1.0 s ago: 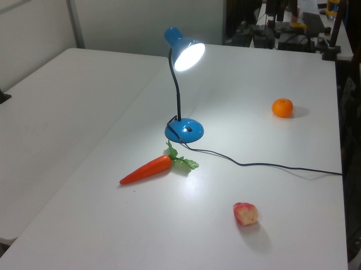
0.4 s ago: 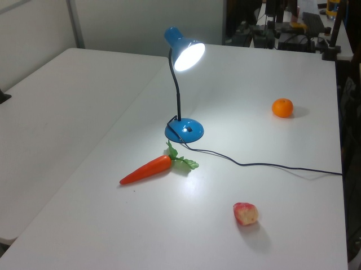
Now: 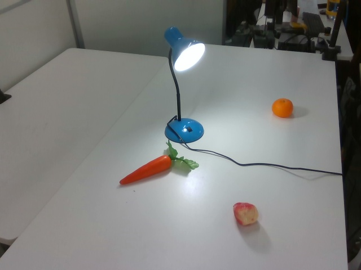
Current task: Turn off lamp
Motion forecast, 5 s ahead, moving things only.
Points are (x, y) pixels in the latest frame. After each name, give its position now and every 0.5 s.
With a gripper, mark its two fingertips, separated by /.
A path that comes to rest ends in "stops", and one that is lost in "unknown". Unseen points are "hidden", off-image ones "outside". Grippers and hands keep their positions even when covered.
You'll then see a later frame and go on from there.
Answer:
gripper: (279, 24)/(271, 30) (257, 50)/(253, 53) (233, 76)/(233, 76) (221, 99)/(221, 100) (210, 120)/(210, 120) (195, 123)/(195, 123) (188, 124)/(188, 124) (189, 125)/(189, 125) (189, 128)/(189, 128) (190, 130)/(190, 131) (191, 132)/(190, 132)

